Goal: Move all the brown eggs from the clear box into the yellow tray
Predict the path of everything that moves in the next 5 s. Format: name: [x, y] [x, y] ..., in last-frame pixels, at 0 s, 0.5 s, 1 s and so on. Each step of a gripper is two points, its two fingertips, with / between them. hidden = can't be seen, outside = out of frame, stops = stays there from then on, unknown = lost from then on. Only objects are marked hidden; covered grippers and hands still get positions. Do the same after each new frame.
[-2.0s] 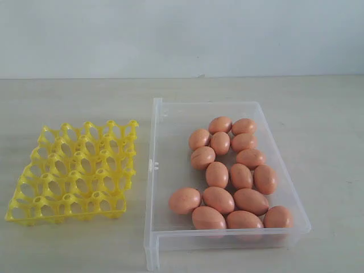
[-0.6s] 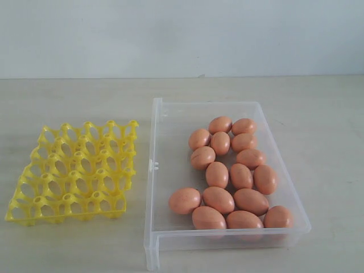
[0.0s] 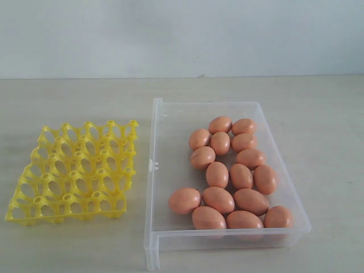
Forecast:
brown egg: [220, 143] [220, 143] [220, 143] [220, 143] [220, 143] [221, 144] [223, 146] [225, 146] [216, 122] [200, 82] [152, 76]
brown egg: [199, 139] [199, 139] [199, 139] [199, 139] [199, 139] [196, 138] [190, 137] [194, 139] [200, 140] [209, 140] [216, 141]
robot's right gripper: outside outside [272, 73]/[272, 73] [220, 108]/[241, 108] [198, 132]/[220, 127] [205, 139]/[227, 136] [205, 148]/[227, 145] [207, 146]/[225, 141] [204, 126]/[222, 120] [194, 76]/[214, 70] [82, 27]/[111, 18]

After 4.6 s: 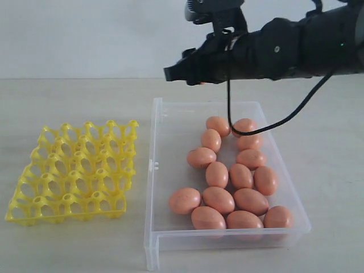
brown egg: [197, 75] [140, 76] [84, 78] [50, 84] [50, 97] [50, 108] [41, 108] [48, 112] [57, 105] [50, 110] [45, 116]
brown egg: [211, 140] [217, 141] [223, 141] [226, 142] [226, 142] [226, 142] [226, 142] [226, 142] [226, 142] hidden hidden
robot's right gripper: [176, 70]/[197, 63] [59, 26]/[90, 17] [20, 75]/[46, 62] [45, 85]/[64, 77] [34, 98]/[51, 89] [37, 108]/[53, 100] [22, 105]/[41, 96] [33, 113]/[49, 104] [42, 106]/[58, 97] [35, 110]/[51, 102] [33, 115]/[50, 106]

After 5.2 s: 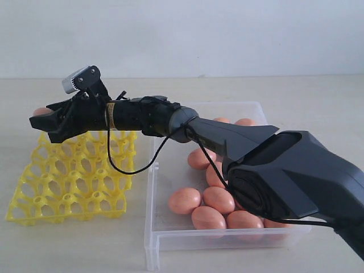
brown egg: [43, 118] [48, 115] [47, 115] [24, 90] [48, 97] [46, 113] [46, 117] [43, 108] stops
robot's right gripper: [29, 119]/[44, 108] [33, 118]/[48, 105] [32, 118]/[47, 106] [4, 94]/[22, 81] [32, 100]/[49, 91] [31, 114]/[46, 104] [33, 120]/[48, 108] [28, 105]/[45, 96] [29, 104]/[47, 97] [30, 105]/[48, 98] [28, 108]/[45, 100]

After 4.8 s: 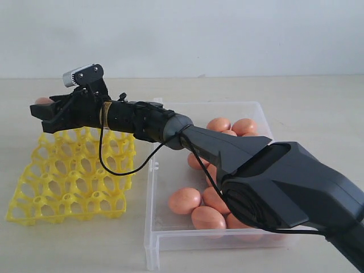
brown egg: [45, 107] [43, 107] [41, 106] [40, 105] [39, 103] [38, 101] [39, 104] [40, 106] stops
robot's right gripper: [29, 107]/[47, 99] [28, 108]/[45, 100] [25, 108]/[42, 100] [13, 101]/[29, 91] [16, 101]/[33, 92] [21, 101]/[38, 91] [23, 105]/[40, 96] [24, 106]/[42, 97] stops

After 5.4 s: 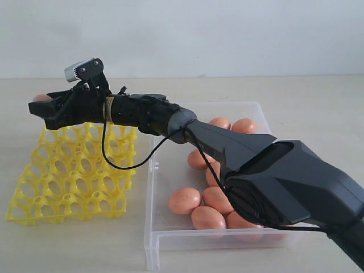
brown egg: [43, 105] [43, 105] [43, 105] [48, 131] stops
robot's right gripper: [26, 105]/[43, 96] [27, 105]/[44, 96] [26, 105]/[43, 96] [22, 105]/[43, 97] [20, 106]/[40, 98] [41, 80]/[41, 80] outside outside outside [112, 75]/[112, 75] [196, 94]/[196, 94]

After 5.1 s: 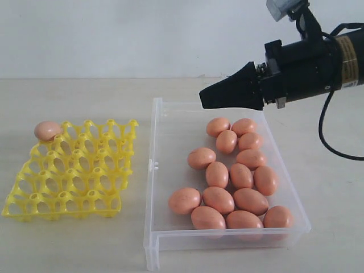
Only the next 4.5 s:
robot's left gripper: outside [79, 60]/[80, 61] [151, 119]/[151, 120] [198, 126]/[202, 137] [197, 127]/[206, 148] [204, 135]/[211, 154] [205, 147]/[213, 166] [211, 135]/[220, 157] [209, 148]/[219, 170] [198, 146]/[203, 170]
robot's right gripper: [199, 97]/[199, 97] [202, 127]/[202, 127] [230, 158]/[230, 158] [288, 101]/[288, 101] stops

